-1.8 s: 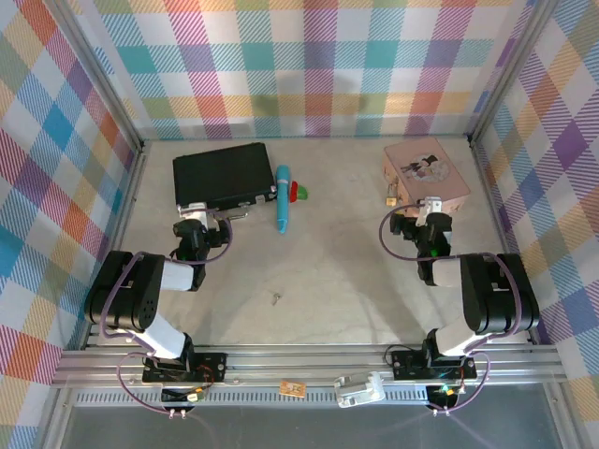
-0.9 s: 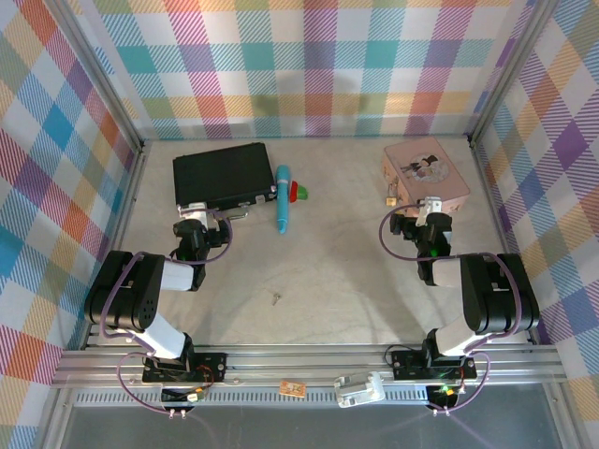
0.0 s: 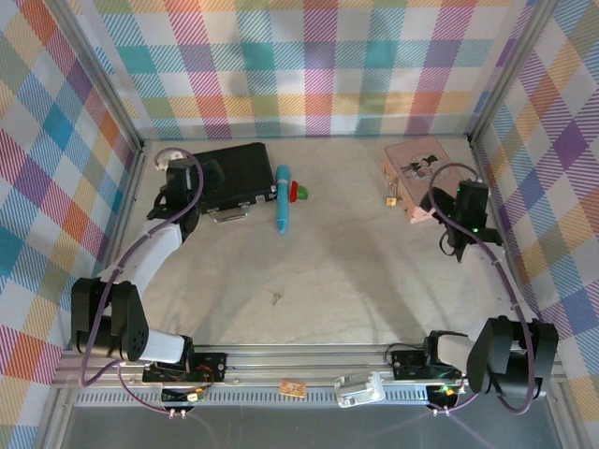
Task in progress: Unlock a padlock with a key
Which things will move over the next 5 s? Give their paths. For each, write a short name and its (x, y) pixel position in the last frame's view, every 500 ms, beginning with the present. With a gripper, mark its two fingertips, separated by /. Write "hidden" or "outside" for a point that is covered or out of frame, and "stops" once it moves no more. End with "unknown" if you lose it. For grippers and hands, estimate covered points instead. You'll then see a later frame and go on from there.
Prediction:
pink tin box: (426, 179) (426, 179) (425, 179) (397, 193) (375, 200) (373, 185) stops
brass padlock: (391, 197) (391, 197) (391, 197) (376, 220) (363, 236) (365, 224) (365, 224) (365, 224) (365, 224) (365, 224) hidden
robot's left gripper: (177, 182)/(208, 167) (225, 193)/(256, 182) (234, 203)/(263, 192) (249, 195)/(276, 184) (259, 195)/(285, 186) (262, 196)/(289, 188) (243, 211)/(268, 196) (194, 219)/(218, 197) (176, 234)/(199, 210) (186, 229)/(207, 206) (242, 230)/(259, 207)
robot's right gripper: (435, 195)/(464, 214) (434, 182)/(455, 204) (429, 190)/(446, 210) (423, 209)/(433, 218) (401, 215)/(414, 220) (407, 191)/(429, 195) (341, 233)/(364, 232) (264, 295)/(280, 285) (273, 294)/(281, 289) (287, 292)/(287, 291) (314, 252)/(315, 252)

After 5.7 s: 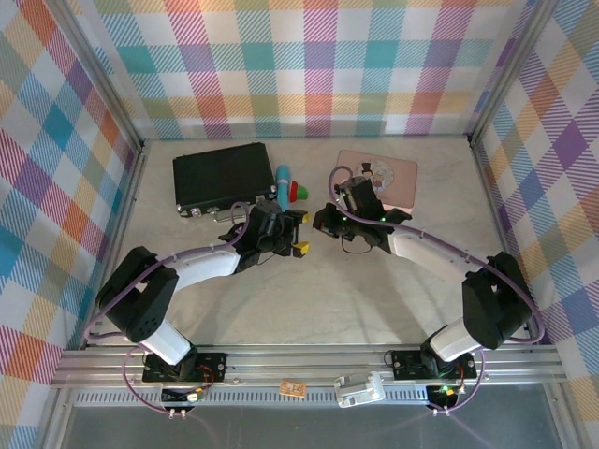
robot's left gripper: (307, 237)/(308, 216) (311, 228)/(311, 216) (310, 229)/(310, 220) (309, 225)/(309, 225) (289, 208)/(289, 208) (279, 171)/(279, 171) (282, 169)/(282, 169) (283, 170)/(283, 170) (279, 172)/(279, 172) (275, 174)/(275, 174) (275, 175)/(275, 175)
robot's right gripper: (314, 219)/(314, 219) (310, 221)/(310, 221) (311, 222)/(311, 222) (311, 223)/(311, 223) (314, 215)/(326, 221) (303, 203)/(309, 210) (296, 194)/(297, 197) (291, 193)/(292, 196) (292, 191)/(293, 194) (292, 189)/(293, 192) (289, 188)/(289, 189)

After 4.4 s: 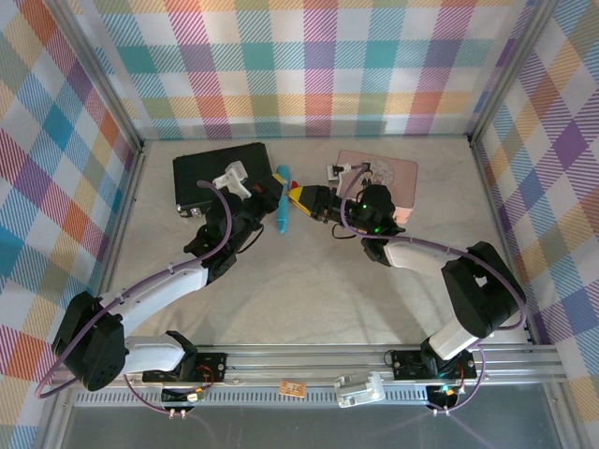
small metal key: (285, 194) (284, 191) (288, 201) (294, 207) (295, 206) (295, 204) (295, 201) (295, 201) (296, 201) hidden (401, 231)
robot's left gripper: (275, 174)/(275, 174) (276, 175)/(276, 175) (262, 186)/(269, 177) (282, 187)/(286, 182) (287, 194)/(291, 191) (290, 193)/(290, 193) (291, 187)/(291, 187) (292, 187)/(292, 187) (291, 187)/(291, 187) (298, 189)/(312, 182) (347, 212)/(366, 213)
robot's right gripper: (293, 189)/(293, 192) (289, 188)/(290, 190) (292, 196)/(292, 196) (299, 203)/(299, 203) (299, 202)/(299, 202) (298, 199)/(301, 202) (301, 198)/(303, 200) (299, 197)/(300, 199) (301, 199)/(301, 199) (347, 207)/(347, 208) (404, 229)/(405, 229)

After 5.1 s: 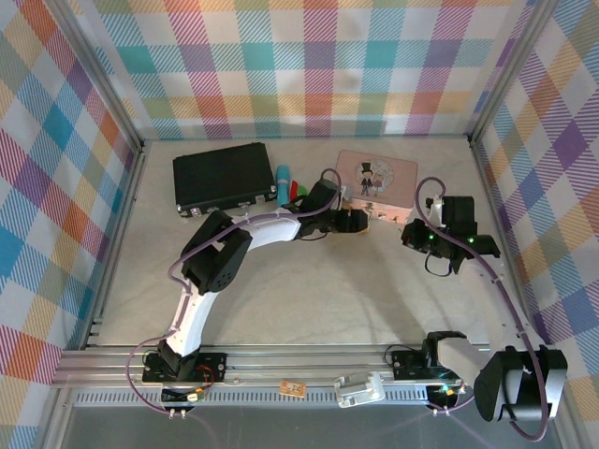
pink tin box: (373, 185) (373, 185) (373, 185) (373, 185) (373, 191) (377, 198) stops
small metal key: (401, 231) (398, 230) (398, 231) (396, 236) (387, 251) (382, 251) (378, 247) (378, 241) (378, 236) stops
robot's left gripper: (348, 219)/(367, 220) (359, 219)/(375, 221) (369, 219)/(375, 220) (370, 221)/(373, 221) (369, 225)/(371, 224) (373, 226)/(374, 225) (374, 224)/(375, 222) (375, 223)/(376, 222) stops
robot's right gripper: (406, 231)/(406, 231) (404, 231)/(405, 231) (404, 232)/(404, 232) (403, 236)/(403, 237) (393, 250)/(394, 251) (386, 253)/(386, 253) (383, 244)/(383, 244) (383, 240)/(383, 240) (382, 236)/(382, 236) stops

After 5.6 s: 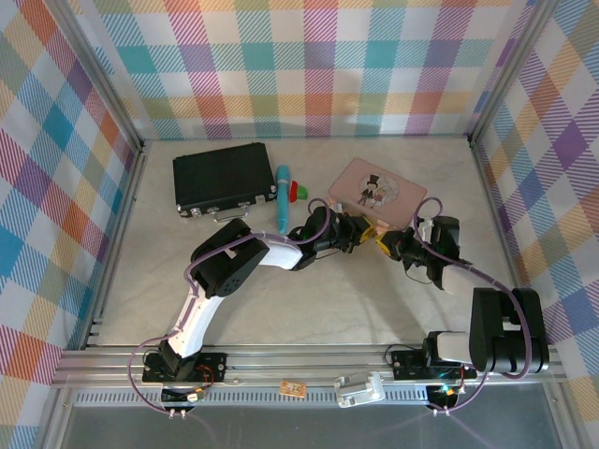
pink tin box: (376, 199) (376, 199) (377, 197) (376, 199) (365, 193) stops
brass padlock: (369, 231) (368, 228) (370, 224) (375, 222) (369, 221) stops
small metal key: (374, 238) (372, 234) (375, 228) (389, 233) (385, 224) (384, 229) (378, 234) (377, 228) (377, 230) (376, 227) (374, 225)
robot's left gripper: (373, 225)/(374, 223) (372, 223)/(373, 221) (372, 218)/(373, 216) (379, 214)/(379, 212) (372, 215)/(372, 213) (373, 214)/(374, 213) (373, 212)/(373, 211) stops
robot's right gripper: (380, 236)/(380, 237) (378, 233)/(378, 233) (379, 224)/(381, 230) (393, 227)/(397, 236) (389, 219)/(393, 224) (386, 227)/(392, 234) (381, 230)/(383, 234) (379, 224)/(380, 226) (380, 224)/(382, 228) (379, 227)/(381, 231) (375, 223)/(376, 226)

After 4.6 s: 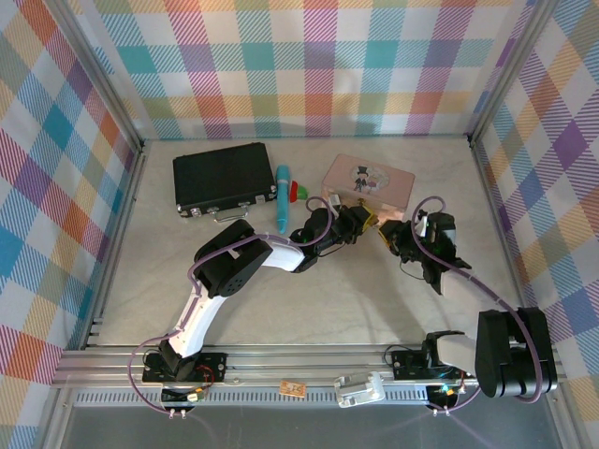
brass padlock: (372, 219) (370, 217) (367, 217) (368, 216) (370, 215) (372, 214) (373, 220) (372, 227) (366, 235) (360, 234) (360, 234)
small metal key: (376, 226) (373, 224) (371, 224) (372, 224) (374, 223) (375, 222) (377, 228) (377, 236) (368, 244) (359, 246) (359, 246)
robot's left gripper: (372, 210)/(373, 209) (370, 209)/(370, 207) (367, 210)/(367, 209) (366, 211)/(367, 210) (371, 209)/(371, 207) (374, 205)/(374, 204) (373, 202)/(374, 201) (374, 222)/(375, 221) (362, 231)/(372, 223) (333, 219)/(344, 209) (348, 224)/(363, 222)
robot's right gripper: (380, 224)/(382, 229) (375, 223)/(376, 224) (372, 223)/(373, 224) (370, 225)/(371, 225) (374, 222)/(374, 223) (376, 219)/(376, 220) (377, 217)/(377, 217) (381, 210)/(388, 222) (386, 222)/(401, 232) (367, 230)/(386, 234) (391, 234)/(409, 242)

